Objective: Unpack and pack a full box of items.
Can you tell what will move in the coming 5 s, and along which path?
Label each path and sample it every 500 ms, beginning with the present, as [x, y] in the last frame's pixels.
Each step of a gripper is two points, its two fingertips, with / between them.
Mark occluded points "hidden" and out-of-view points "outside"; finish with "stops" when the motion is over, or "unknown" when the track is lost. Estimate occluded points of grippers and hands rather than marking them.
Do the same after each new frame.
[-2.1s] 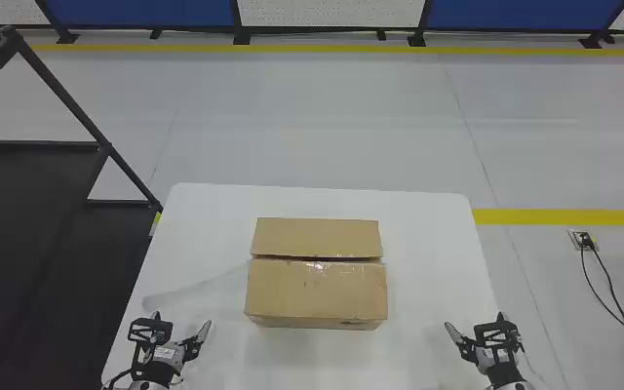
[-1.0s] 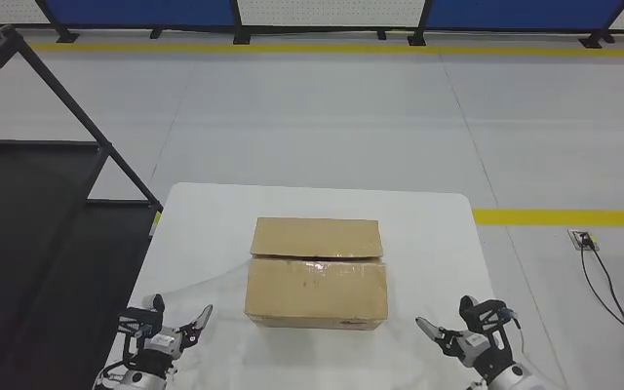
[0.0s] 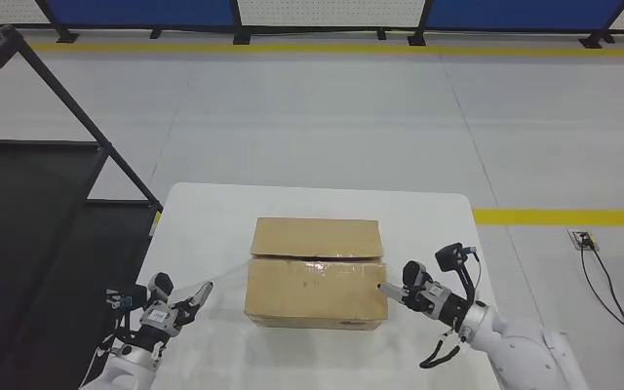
robot's left gripper: [161, 276]/[213, 286] [174, 264]/[219, 275] [179, 259]/[223, 270] [211, 267]/[252, 296] [222, 294]/[257, 335] [225, 295]/[260, 333] [226, 295]/[262, 334] [225, 295]/[261, 334] [225, 297]/[262, 336] stops
robot's right gripper: [378, 288]/[406, 269] [381, 274]/[389, 263] [383, 296]/[377, 273] [380, 370]/[369, 322] [377, 366]/[369, 325] [394, 308]/[374, 296] [371, 252]/[372, 272] [365, 214]/[363, 237] [353, 180]/[361, 202] [353, 180]/[361, 203] [342, 169]/[359, 196]

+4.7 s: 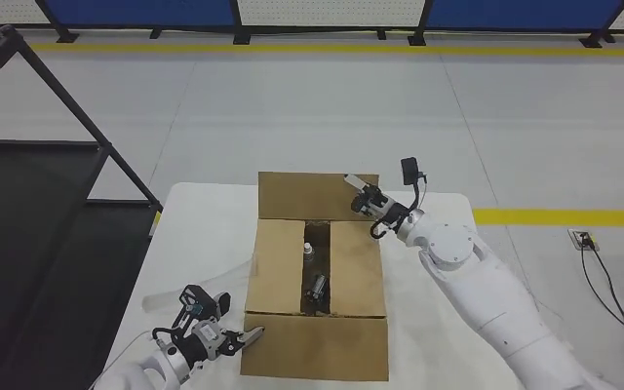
robot's left gripper: [225, 295]/[264, 331] [230, 303]/[268, 342] [236, 306]/[275, 345] [205, 290]/[245, 325] [176, 284]/[218, 309] [182, 281]/[225, 307] [195, 280]/[243, 314] [218, 274]/[267, 310] [197, 268]/[250, 291] [147, 281]/[201, 289] [148, 292]/[198, 295]
robot's right gripper: [347, 175]/[357, 201] [337, 174]/[357, 202] [341, 176]/[359, 206] [317, 197]/[328, 218] [290, 244]/[314, 256] [277, 255]/[299, 266] [279, 223]/[288, 246] [260, 213]/[271, 239] [258, 230]/[268, 244] [290, 203]/[290, 222] [310, 195]/[305, 215]

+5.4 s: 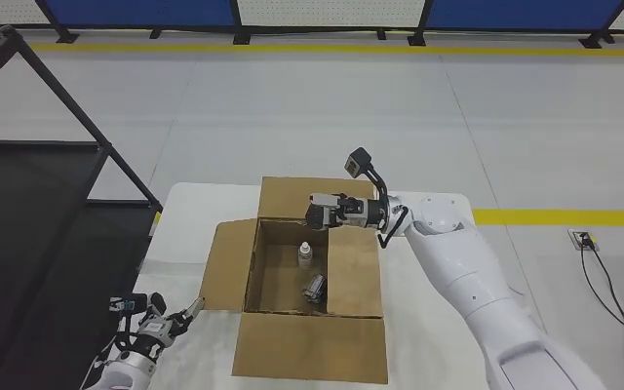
robot's left gripper: [155, 297]/[204, 300] [150, 296]/[199, 298] [137, 280]/[189, 290] [122, 266]/[176, 287] [197, 251]/[249, 294] [288, 250]/[330, 291] [286, 250]/[328, 284] [302, 254]/[336, 275] [325, 269]/[355, 283] [337, 263]/[365, 281] [362, 256]/[396, 285]
robot's right gripper: [313, 197]/[308, 216] [312, 200]/[308, 218] [314, 201]/[312, 218] [320, 200]/[317, 219] [348, 211]/[337, 218] [409, 228]/[391, 229] [402, 230]/[388, 229] [403, 232]/[394, 229] [412, 237]/[402, 233] [415, 238]/[404, 233] [456, 235]/[434, 227]

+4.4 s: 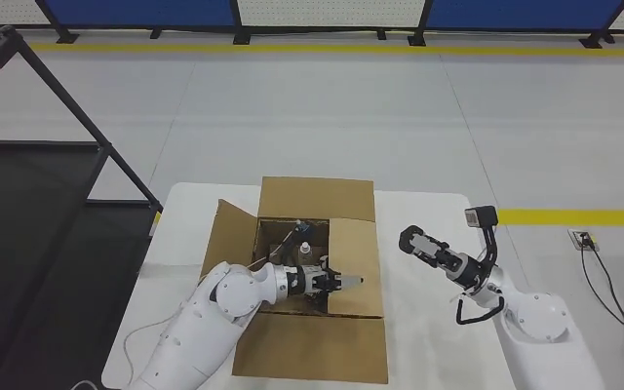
robot's left gripper: [334, 265]/[362, 281] [356, 257]/[388, 284] [386, 258]/[426, 291] [392, 266]/[436, 301] [400, 263]/[444, 296] [391, 232]/[435, 277] [250, 231]/[292, 278] [175, 258]/[209, 292] [127, 253]/[145, 270] [77, 267]/[75, 283] [87, 269]/[87, 285]
robot's right gripper: [414, 239]/[403, 234] [444, 235]/[425, 228] [511, 238]/[480, 228] [527, 235]/[493, 227] [527, 229]/[493, 223] [512, 212]/[482, 209] [403, 220]/[421, 205] [380, 222]/[405, 205] [320, 275]/[352, 227] [293, 281]/[323, 236] [284, 271]/[314, 234]

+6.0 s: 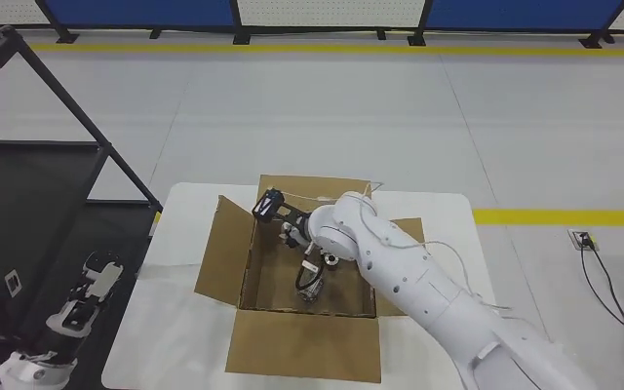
small white bottle: [291, 235] [353, 243] [415, 250] [464, 257] stops
small metal coupling: [331, 261] [331, 261] [331, 261] [331, 261] [331, 261] [331, 261] hidden hidden hidden [329, 261] [314, 251]
robot's left gripper: [111, 255]/[115, 268] [136, 252]/[145, 266] stops
robot's right gripper: [283, 235]/[289, 225] [354, 213]/[365, 205] [455, 218]/[467, 217] [460, 254]/[470, 254] [444, 250]/[493, 249] [385, 232]/[443, 197] [303, 280]/[334, 230] [309, 279]/[343, 242] [313, 271]/[343, 247] [322, 264]/[330, 258] [307, 251]/[314, 243]

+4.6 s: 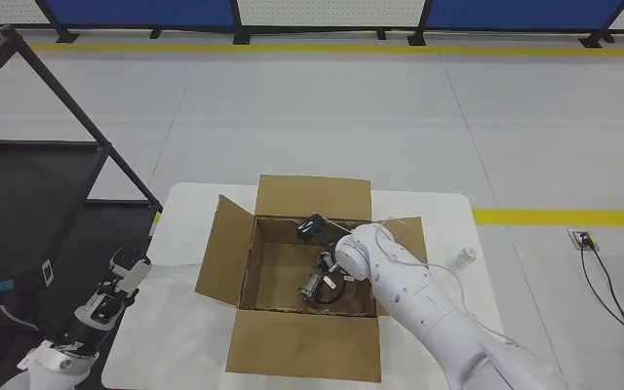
small metal coupling: [329, 261] [328, 248] [401, 239] [453, 271] [461, 293] [458, 295] [458, 295] hidden hidden [458, 295] [458, 295]
robot's left gripper: [137, 252]/[146, 266] [137, 252]/[146, 266] [137, 252]/[146, 266] [137, 252]/[146, 266] [137, 252]/[146, 266] [137, 252]/[146, 266] [137, 252]/[146, 266] [137, 252]/[146, 266] [124, 257]/[132, 266] [114, 259]/[118, 263] [114, 259]/[118, 263]
robot's right gripper: [320, 262]/[327, 256] [309, 246]/[317, 238] [397, 229]/[409, 223] [454, 271]/[466, 270] [456, 291]/[466, 290] [452, 294]/[463, 294] [451, 282]/[480, 282] [392, 261]/[439, 226] [313, 284]/[338, 233] [301, 303]/[325, 257] [301, 305]/[325, 266]

